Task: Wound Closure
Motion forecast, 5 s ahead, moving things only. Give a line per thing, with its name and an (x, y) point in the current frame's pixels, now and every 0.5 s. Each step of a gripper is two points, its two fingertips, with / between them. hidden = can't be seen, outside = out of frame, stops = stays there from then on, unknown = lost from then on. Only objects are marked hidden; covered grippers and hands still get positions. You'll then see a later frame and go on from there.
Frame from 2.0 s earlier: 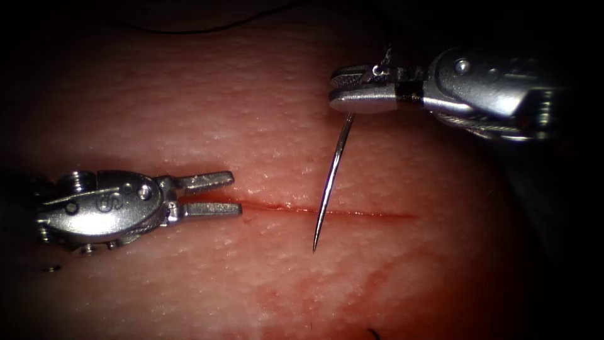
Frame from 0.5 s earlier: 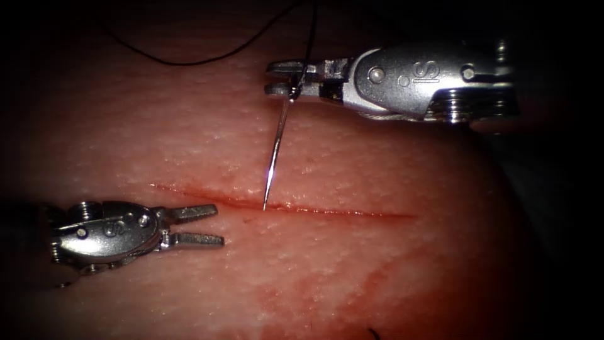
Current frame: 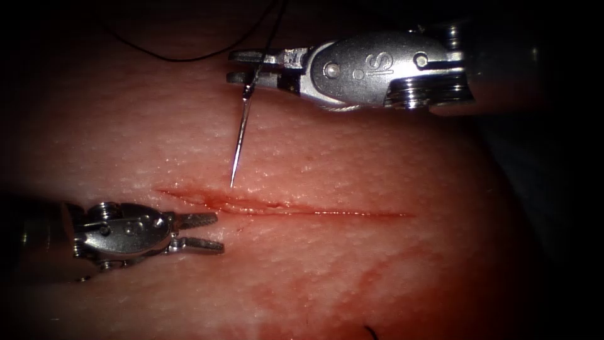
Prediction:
curved metal suture needle: (243, 127) (229, 125) (218, 119) (214, 133) (211, 148) (205, 164) (192, 186) (195, 198) (201, 222) (200, 235) (193, 223)
black suture thread: (212, 54) (212, 54) (215, 51) (222, 55) (229, 59) (234, 64) (231, 75) (239, 85) (240, 107) (241, 118) (241, 111)
left gripper: (216, 218)/(224, 248) (213, 225)/(222, 256) (208, 233)/(216, 263) (206, 236)/(214, 264) (205, 239)/(213, 266) (203, 241)/(211, 268) (200, 242)/(208, 269) (197, 242)/(206, 269) stops
right gripper: (229, 57)/(226, 78) (215, 61)/(213, 82) (205, 61)/(202, 80) (201, 79)/(199, 97) (197, 96)/(196, 114) (192, 115)/(191, 132) (180, 138)/(178, 156) (184, 153)/(180, 171) (192, 171)/(187, 191) (195, 179)/(190, 201) (193, 172)/(189, 191)

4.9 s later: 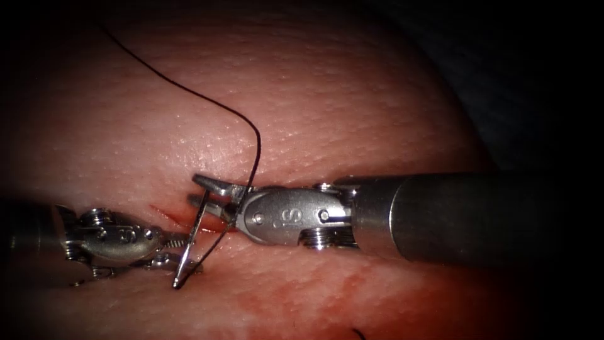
curved metal suture needle: (194, 235) (189, 174) (187, 186) (185, 179) (183, 173) (176, 177) (169, 182) (180, 154) (214, 125) (216, 121) (215, 127)
black suture thread: (243, 117) (233, 88) (240, 94) (235, 93) (229, 91) (227, 91) (226, 92) (215, 83) (222, 76) (243, 75) (247, 76)
left gripper: (194, 242)/(203, 269) (194, 240)/(202, 268) (192, 240)/(201, 268) (191, 240)/(199, 269) (190, 241)/(197, 269) (188, 242)/(195, 270) (186, 241)/(193, 270) (182, 239)/(189, 267) stops
right gripper: (192, 178)/(189, 198) (196, 149)/(192, 161) (195, 169)/(192, 184) (204, 157)/(198, 192) (212, 144)/(204, 199) (187, 132)/(180, 179) (173, 145)/(170, 162) (179, 116)/(176, 133) (195, 94)/(190, 111) (201, 94)/(196, 106) (195, 102)/(191, 112)

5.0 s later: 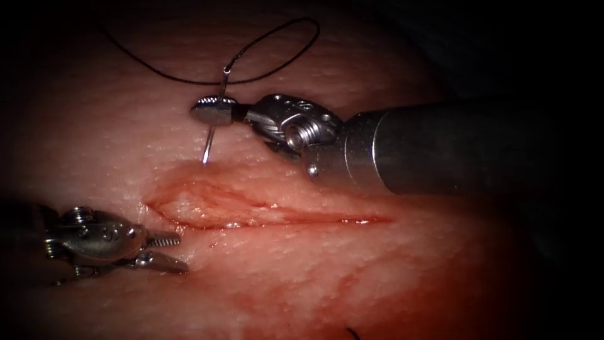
curved metal suture needle: (215, 127) (210, 146) (205, 165) (199, 177) (197, 179) (198, 180) (200, 178) (200, 175) (201, 165) (201, 166) (194, 186)
black suture thread: (247, 76) (249, 83) (250, 91) (246, 93) (241, 90) (239, 89) (242, 90) (243, 90) (247, 90) (251, 94) (240, 98)
right gripper: (195, 102)/(191, 112) (189, 126)/(185, 134) (182, 149)/(179, 155) (175, 161)/(171, 168) (173, 149)/(163, 167) (170, 140)/(157, 168) (174, 121)/(160, 152) (187, 102)/(170, 134) (183, 104)/(178, 115) (186, 113)/(183, 119) (176, 146)/(174, 151)

